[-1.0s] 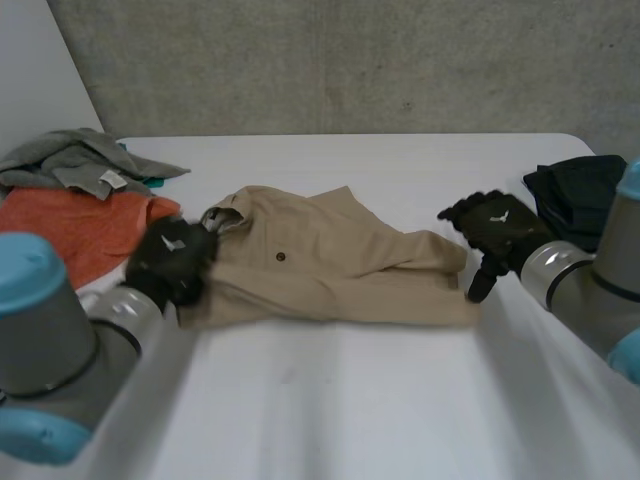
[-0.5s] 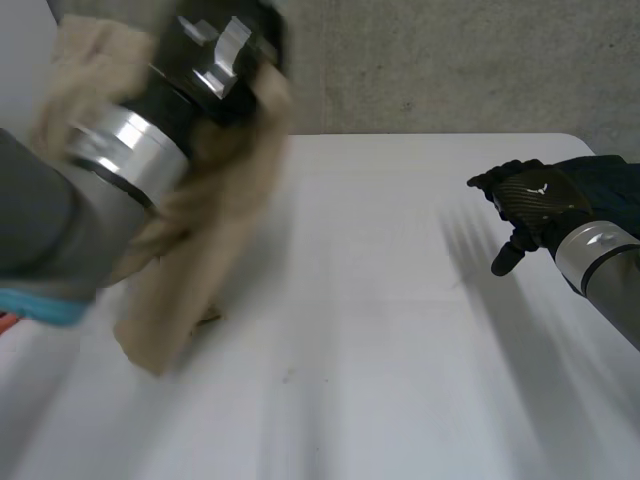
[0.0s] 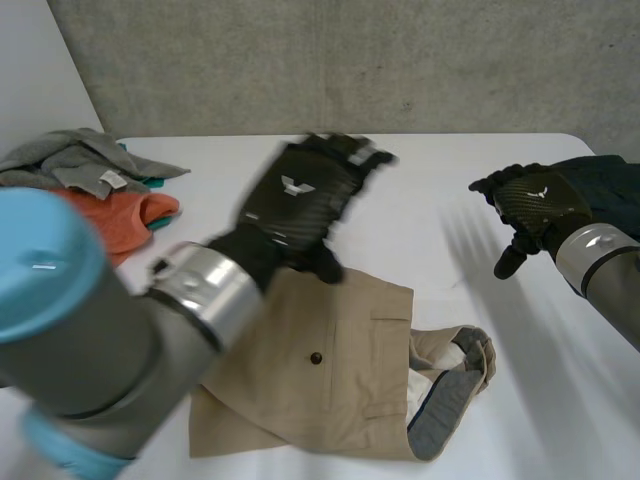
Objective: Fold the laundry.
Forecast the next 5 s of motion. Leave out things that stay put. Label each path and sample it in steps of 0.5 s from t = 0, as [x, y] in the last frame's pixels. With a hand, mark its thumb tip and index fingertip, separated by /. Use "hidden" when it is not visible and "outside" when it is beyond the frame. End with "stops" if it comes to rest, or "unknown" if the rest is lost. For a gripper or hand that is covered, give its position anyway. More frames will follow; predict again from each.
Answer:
khaki shorts: [330, 365] [320, 360] [315, 352] [290, 15] [265, 265] [265, 270] [268, 280] [271, 212] [297, 285] [294, 314] [282, 313]
left robot hand: [335, 277]/[391, 157] [147, 325]/[187, 229] [184, 309]/[200, 282] [148, 48]/[148, 15] [230, 375]/[248, 312] [200, 326]/[223, 259] [202, 328]/[216, 292] [134, 139]/[137, 105] [181, 185]/[186, 160] [202, 219]/[216, 172] [202, 315]/[229, 216]
right robot hand: [500, 274]/[470, 187] [404, 354]/[358, 254] [372, 295]/[367, 267] outside [414, 290]/[398, 268] [416, 263]/[399, 240] [417, 251]/[402, 228] [459, 126]/[442, 97] [436, 174]/[420, 150] [417, 204]/[396, 152] [431, 258]/[393, 167]

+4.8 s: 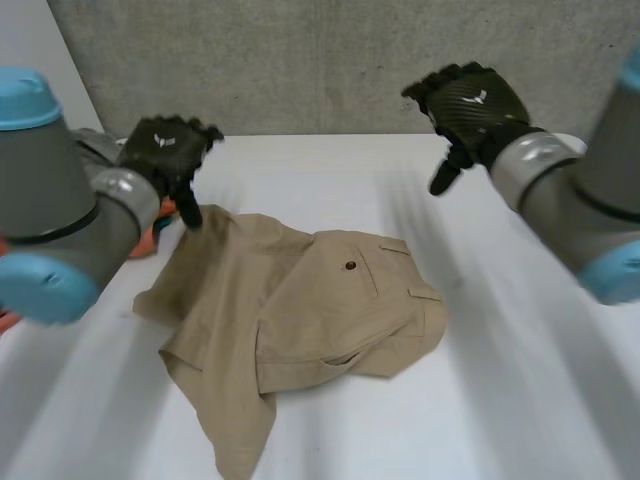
khaki shorts: [282, 313] [282, 313] [292, 258] [301, 202] [311, 231] [315, 264] [315, 259] [315, 256] [314, 256] [332, 289] [358, 299]
left robot hand: [195, 223]/[221, 137] [212, 453]/[241, 334] [176, 283]/[189, 198] [139, 113]/[136, 62] [173, 95]/[172, 23] [242, 324]/[260, 257] [255, 402]/[282, 340] [250, 346]/[277, 293] [246, 321]/[270, 290] [210, 360]/[230, 333] [208, 330]/[228, 307]
right robot hand: [435, 191]/[403, 93] [426, 358]/[379, 279] [451, 219]/[421, 163] [475, 81]/[463, 47] [444, 89]/[442, 20] [458, 248]/[434, 184] [465, 320]/[430, 274] [448, 308]/[419, 268] [447, 296]/[426, 271] [489, 332]/[460, 313] [504, 321]/[468, 293]

